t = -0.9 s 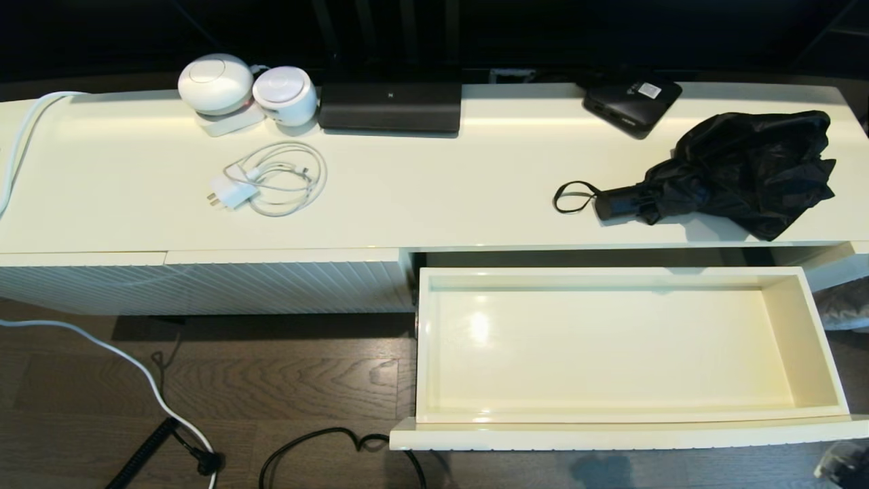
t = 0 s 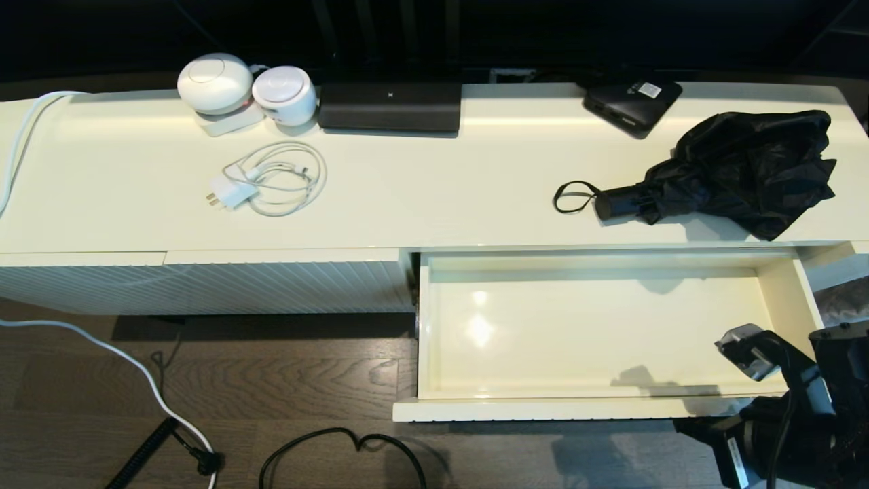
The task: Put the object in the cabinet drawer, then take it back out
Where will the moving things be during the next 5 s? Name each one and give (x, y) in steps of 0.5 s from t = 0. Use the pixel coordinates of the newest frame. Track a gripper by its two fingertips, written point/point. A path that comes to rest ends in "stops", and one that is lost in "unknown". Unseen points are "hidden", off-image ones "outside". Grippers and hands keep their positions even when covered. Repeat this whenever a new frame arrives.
cream cabinet drawer: (621, 336) (619, 325) (616, 305) (614, 293) (613, 286) (611, 279) (608, 262) (607, 257) (607, 255) (604, 244) (604, 242)
robot's right gripper: (676, 431)/(678, 430) (679, 405)/(681, 404) (683, 377)/(684, 376) (680, 363)/(681, 363) (675, 342)/(677, 342) (670, 322)/(671, 322) (656, 317)/(657, 317) (637, 312)/(639, 312) (635, 294)/(636, 294) (631, 279)/(633, 279) (621, 274)/(623, 274)

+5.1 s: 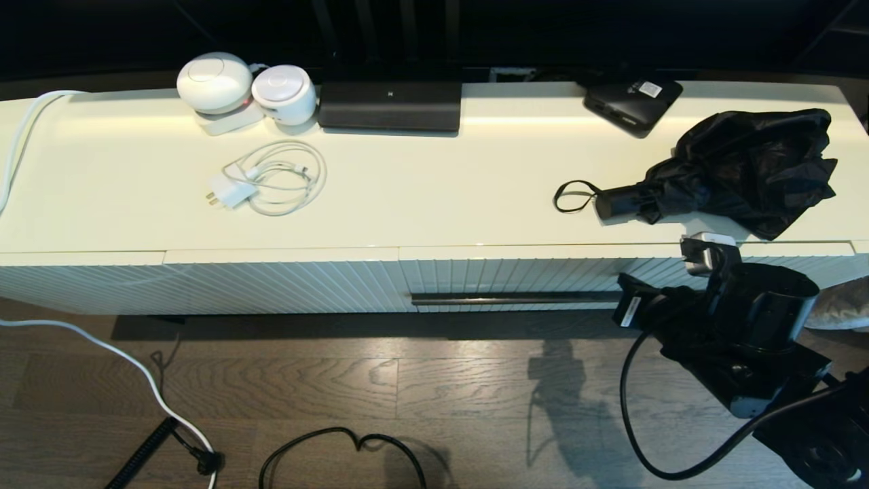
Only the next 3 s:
robot's right gripper: (623, 273)/(624, 274) (672, 270)/(674, 270) (795, 313)/(797, 313) outside outside outside outside

